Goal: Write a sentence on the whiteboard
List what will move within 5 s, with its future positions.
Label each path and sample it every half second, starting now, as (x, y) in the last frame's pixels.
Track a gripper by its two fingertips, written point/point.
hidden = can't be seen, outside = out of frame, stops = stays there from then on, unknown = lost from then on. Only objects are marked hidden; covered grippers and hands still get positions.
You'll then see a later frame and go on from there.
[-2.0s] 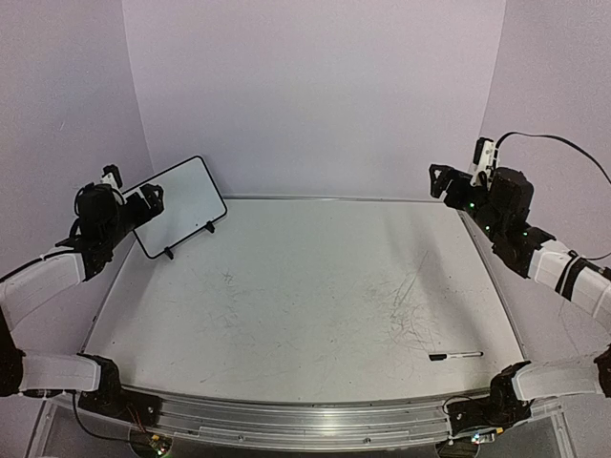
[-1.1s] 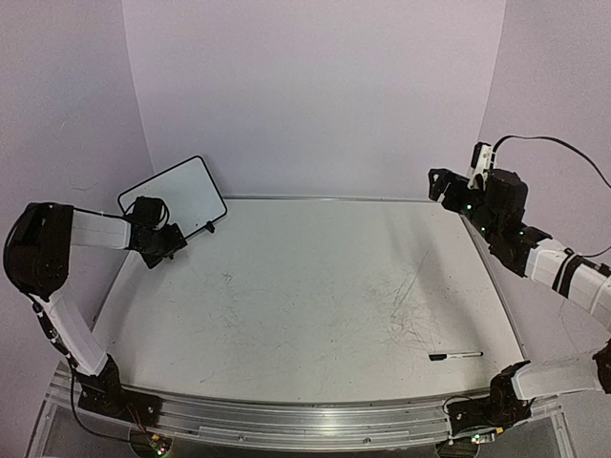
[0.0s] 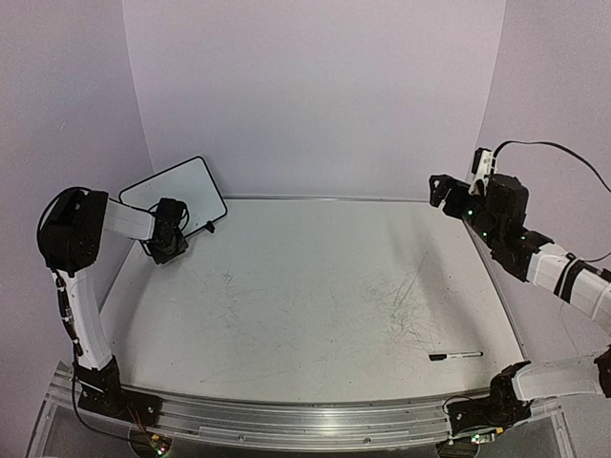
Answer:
black-framed whiteboard: (175, 206) (184, 204) (242, 225) (283, 239) (317, 252) (351, 270) stops
left gripper: (183, 246)/(177, 239) (186, 247)/(180, 240) (224, 270)/(221, 264) (262, 287)/(258, 281) (303, 302)/(299, 298) (335, 317)/(332, 312) (337, 318)/(334, 313) (334, 330)/(322, 314) (313, 312)/(316, 295) (303, 285)/(313, 273) (294, 280)/(304, 268)
right gripper: (443, 181)/(431, 177) (442, 182)/(430, 177) (440, 184)/(427, 179) (440, 187)/(426, 182) (443, 192)/(428, 188) (454, 209)/(437, 203) (453, 217)/(436, 214) (456, 255)/(445, 259) (464, 311)/(450, 307) (467, 353)/(451, 334) (464, 357)/(453, 341)

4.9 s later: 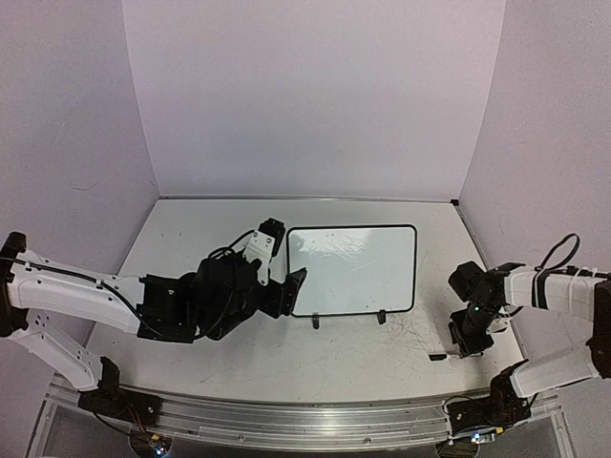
white marker pen: (458, 355) (457, 353) (457, 342) (454, 300) (443, 250) (416, 231) (403, 222) (397, 217) (392, 218) (367, 230) (363, 239)
black marker cap: (437, 357) (437, 355) (438, 350) (439, 316) (432, 276) (407, 261) (396, 254) (392, 251) (386, 250) (357, 261) (344, 267)
left gripper: (295, 281)/(305, 269) (289, 278)/(300, 266) (294, 277)/(304, 266) (323, 274)/(326, 266) (364, 272)/(364, 264) (392, 281)/(391, 273) (404, 276)/(402, 268) (406, 263)/(404, 255) (393, 253)/(392, 248) (365, 263)/(364, 259) (349, 272)/(349, 268)
right gripper: (465, 357)/(453, 340) (460, 356)/(453, 346) (457, 344)/(454, 339) (454, 301)/(452, 297) (442, 251)/(441, 247) (416, 231)/(415, 227) (403, 222)/(403, 218) (396, 219)/(396, 215) (391, 219)/(391, 215) (383, 226)/(383, 218) (360, 233)/(360, 227)

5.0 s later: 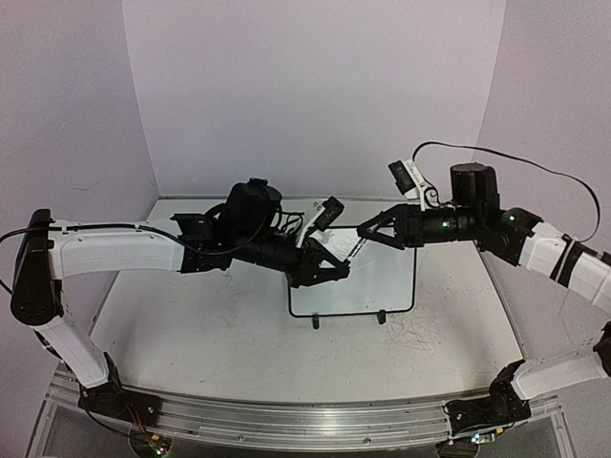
white marker pen: (363, 239) (361, 256) (359, 261) (356, 271) (356, 270) (384, 243) (450, 183) (442, 200) (436, 214) (442, 215) (447, 218)
black marker cap: (343, 267) (335, 282) (333, 288) (330, 295) (330, 293) (315, 288) (280, 280) hidden hidden hidden hidden
left gripper: (348, 273)/(348, 268) (341, 288)/(341, 283) (338, 294)/(338, 289) (335, 300)/(335, 296) (335, 299)/(335, 295) (320, 295)/(320, 290) (283, 287)/(282, 282) (264, 308)/(262, 302) (248, 325)/(245, 320) (244, 330)/(241, 321) (241, 328)/(240, 311)
right gripper: (359, 234)/(358, 228) (357, 260)/(356, 255) (351, 268)/(350, 264) (345, 277)/(344, 273) (345, 275)/(344, 272) (375, 246)/(375, 242) (446, 181)/(446, 177) (438, 199)/(438, 195) (433, 213)/(433, 209) (439, 214)/(439, 210) (444, 216)/(444, 212)

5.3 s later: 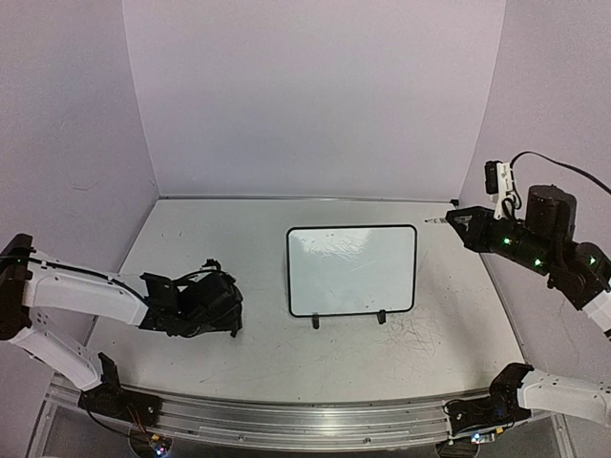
white marker pen: (451, 219) (420, 229) (380, 238) (341, 248) (332, 246) (327, 264) (322, 272) (321, 268) (316, 268) stops
left gripper: (240, 327)/(240, 305) (245, 298)/(245, 280) (256, 265)/(255, 252) (266, 232)/(265, 225) (271, 242)/(272, 235) (289, 248)/(291, 241) (291, 251)/(292, 244) (294, 257)/(294, 252) stops
right gripper: (447, 218)/(447, 214) (416, 227)/(416, 223) (377, 236)/(377, 233) (338, 246)/(338, 242) (328, 245)/(328, 241) (321, 263)/(321, 259) (313, 271)/(314, 267) (312, 268)/(313, 264) (307, 267)/(308, 263) stops

